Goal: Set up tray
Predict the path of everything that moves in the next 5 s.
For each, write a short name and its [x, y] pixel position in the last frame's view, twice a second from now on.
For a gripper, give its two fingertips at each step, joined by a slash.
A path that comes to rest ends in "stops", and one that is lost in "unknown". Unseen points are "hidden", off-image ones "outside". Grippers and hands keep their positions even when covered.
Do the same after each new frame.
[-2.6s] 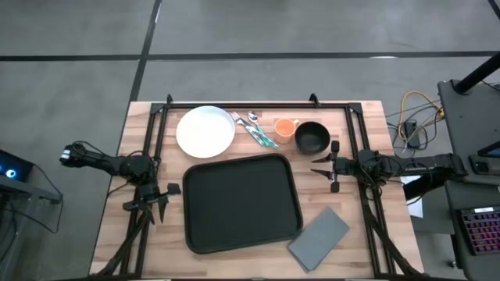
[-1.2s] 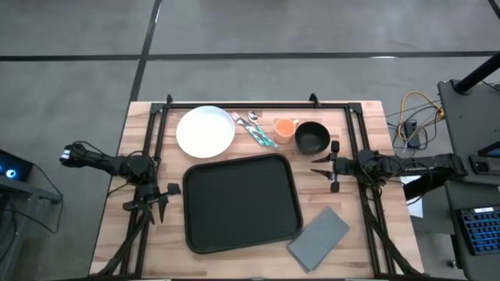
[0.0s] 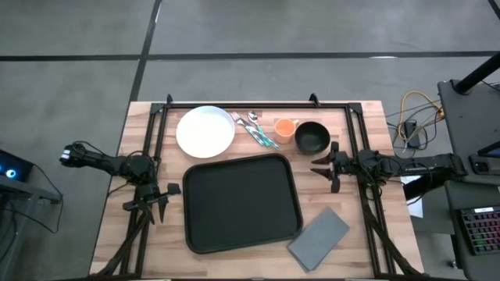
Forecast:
robot's right gripper: [310, 169]/[310, 163] [310, 168]/[310, 162] [310, 167]/[310, 161] [303, 152]/[305, 144] [287, 144]/[289, 132] [282, 138]/[283, 128] [277, 138]/[279, 129] [277, 139]/[279, 130] [278, 139]/[280, 131] [279, 136]/[279, 134] [278, 134]/[279, 134]

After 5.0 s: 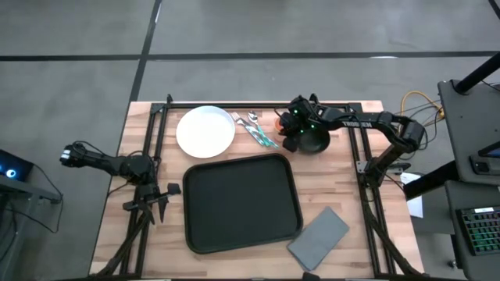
orange mug: [285, 129] [274, 134] [264, 139] [250, 152] [240, 158] [228, 162] [217, 166] [211, 169] [209, 172] [206, 176] [204, 177]
robot's right gripper: [278, 134]/[279, 134] [273, 134]/[273, 134] [261, 145]/[261, 145] [254, 161]/[254, 161] [242, 166]/[242, 166] [227, 173]/[227, 173] [215, 174]/[215, 174] [214, 178]/[214, 178] [212, 180]/[212, 180] [211, 185]/[211, 185] [211, 187]/[211, 187]

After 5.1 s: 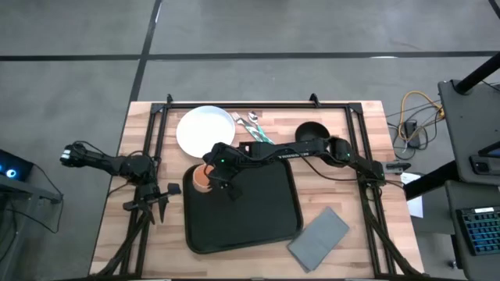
robot's right gripper: [209, 187]/[209, 187] [206, 188]/[206, 188] [205, 190]/[205, 190] [205, 190]/[205, 190] [205, 190]/[205, 190] [205, 191]/[205, 190] [205, 192]/[203, 188] [206, 193]/[202, 187] [207, 193]/[203, 186] [211, 191]/[207, 184] [216, 180]/[213, 173]

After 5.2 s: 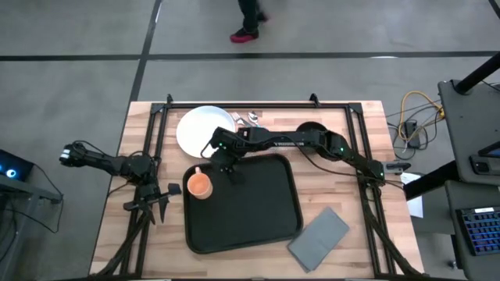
white plate: [205, 132] [205, 132] [205, 132] [205, 132] [205, 132] [205, 131] [205, 131] [205, 132] [208, 130] [211, 130] [216, 121]
robot's right gripper: [218, 174]/[215, 167] [223, 164]/[220, 158] [225, 156]/[222, 150] [223, 155]/[220, 150] [222, 155]/[220, 149] [223, 152]/[222, 147] [223, 155]/[222, 150] [221, 155]/[220, 151] [221, 152]/[221, 152] [222, 150]/[222, 150] [220, 145]/[220, 145]

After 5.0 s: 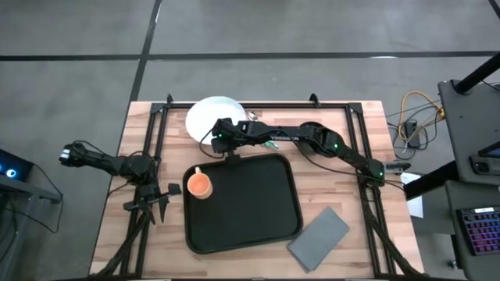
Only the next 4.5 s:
white plate: [216, 121] [215, 127] [225, 125] [234, 138] [238, 157] [240, 174] [242, 191] [243, 208] [237, 213] [230, 216]
robot's right gripper: [220, 145]/[220, 145] [221, 149]/[221, 149] [229, 152]/[229, 152] [247, 165]/[247, 165] [250, 183]/[250, 183] [258, 204]/[258, 204] [267, 221]/[267, 221] [267, 231]/[267, 231] [257, 237]/[257, 237] [252, 237]/[252, 237]

